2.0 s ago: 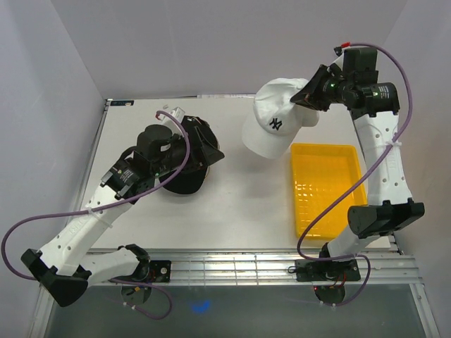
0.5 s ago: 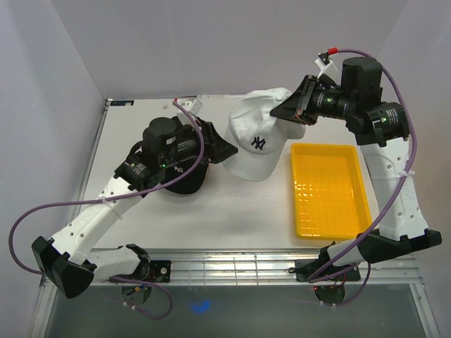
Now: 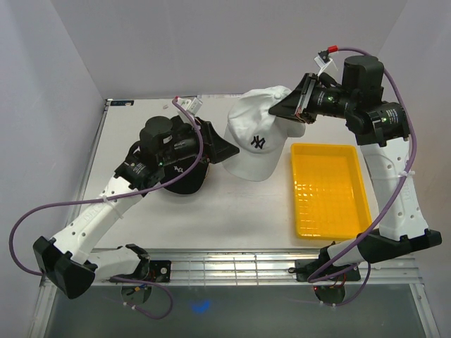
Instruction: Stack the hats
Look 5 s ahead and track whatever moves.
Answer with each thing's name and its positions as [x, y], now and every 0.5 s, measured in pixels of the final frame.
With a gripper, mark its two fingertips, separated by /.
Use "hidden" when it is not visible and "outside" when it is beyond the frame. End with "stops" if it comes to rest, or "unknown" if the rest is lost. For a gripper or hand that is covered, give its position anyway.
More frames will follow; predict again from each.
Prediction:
white NY baseball cap: [260, 132] [250, 126] [223, 115] [200, 105] [194, 106] [190, 106] [188, 102] [189, 103] [189, 103] [189, 104] [190, 109]
robot's left gripper: [227, 146]/[239, 149] [233, 152]/[235, 152] [212, 136]/[212, 136] [191, 122]/[191, 122] [184, 124]/[184, 124] [179, 124]/[179, 124] [173, 116]/[173, 116] [173, 112]/[173, 112] [170, 111]/[170, 111] [168, 107]/[168, 107] [170, 116]/[170, 116]
robot's right gripper: [269, 110]/[269, 110] [267, 109]/[267, 109] [260, 107]/[270, 116] [239, 126]/[246, 136] [213, 123]/[218, 135] [217, 117]/[217, 120] [210, 114]/[211, 117] [208, 116]/[209, 119] [203, 119]/[204, 121] [200, 115]/[201, 117] [201, 125]/[203, 126]

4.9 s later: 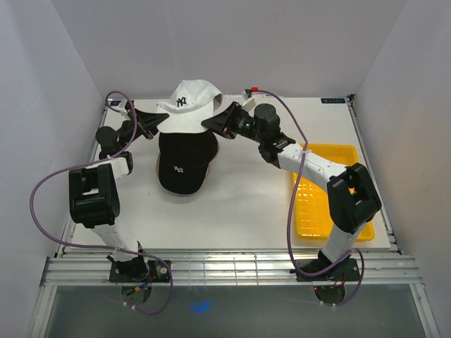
white NY baseball cap: [190, 108] [190, 115] [187, 131] [190, 139] [189, 141] [189, 143] [188, 144] [190, 141] stops
robot's left gripper: [170, 115]/[170, 115] [171, 122]/[171, 122] [171, 127]/[171, 127] [175, 137]/[175, 137] [172, 141]/[172, 141] [171, 144]/[171, 144] [171, 146]/[170, 145] [174, 152]/[171, 144] [172, 158]/[171, 148] [173, 168]/[173, 159] [174, 169]/[174, 163]
robot's right gripper: [201, 123]/[203, 125] [200, 134]/[202, 135] [187, 168]/[188, 168] [189, 165]/[189, 165] [209, 103]/[215, 105] [207, 119]/[218, 121] [209, 120]/[212, 120] [208, 114]/[209, 114] stops

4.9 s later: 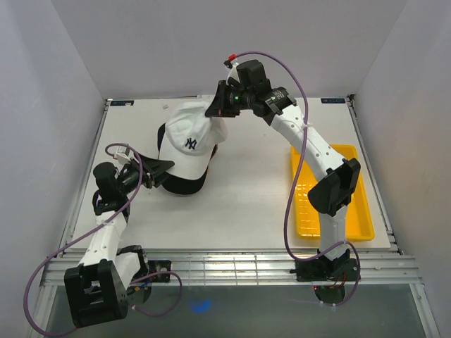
white NY baseball cap: [191, 139] [190, 139] [187, 137] [186, 143] [185, 149] [185, 149] [185, 147] [185, 146] [184, 140] [180, 142] [182, 146]
robot's left gripper: [173, 169]/[173, 162] [173, 165]/[173, 164] [171, 166]/[171, 165] [172, 175]/[172, 173] [173, 181]/[172, 180] [172, 180]/[172, 178] [171, 177]/[171, 176] [171, 176]/[170, 174] [169, 168]/[168, 166] [165, 170]/[165, 169] [167, 175]/[166, 173]
robot's right gripper: [207, 114]/[207, 114] [207, 114]/[207, 114] [198, 111]/[199, 111] [192, 117]/[194, 117] [187, 118]/[194, 116] [185, 118]/[196, 114] [190, 118]/[200, 115] [192, 121]/[194, 120] [195, 111]/[198, 110] [185, 112]/[189, 110] [182, 118]/[190, 114]

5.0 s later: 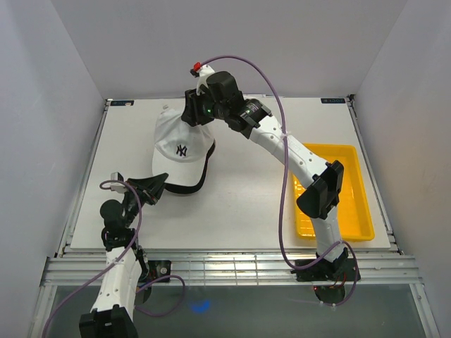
robot's left gripper: [167, 175]/[166, 173] [166, 175]/[165, 174] [167, 179]/[166, 178] [167, 181]/[166, 180] [167, 183]/[166, 182] stops
robot's right gripper: [182, 118]/[190, 114] [179, 120]/[194, 114] [182, 118]/[200, 112] [187, 112]/[204, 110] [186, 113]/[202, 112] [185, 119]/[199, 119] [185, 119]/[199, 119] [189, 109]/[202, 109] [191, 113]/[203, 116] [192, 122]/[199, 123] [195, 122]/[198, 122]

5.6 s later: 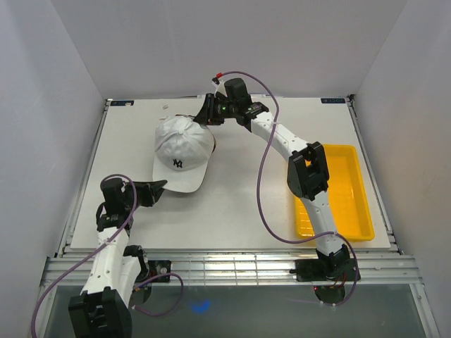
robot's left gripper: [165, 185]/[164, 183] [165, 185]/[164, 183] [164, 185]/[164, 183] [163, 185]/[163, 183] [165, 184]/[165, 182] [158, 205]/[159, 197] [154, 210]/[155, 201] [149, 202]/[150, 192] [147, 196]/[149, 186] [143, 169]/[147, 157] [163, 143]/[172, 133]
robot's right gripper: [195, 123]/[198, 124] [195, 123]/[198, 124] [195, 124]/[198, 124] [195, 124]/[198, 124] [195, 124]/[198, 124] [196, 124]/[200, 124] [196, 124]/[204, 125] [201, 121]/[214, 124] [207, 114]/[219, 118] [229, 108]/[242, 113] [273, 137]/[292, 137]

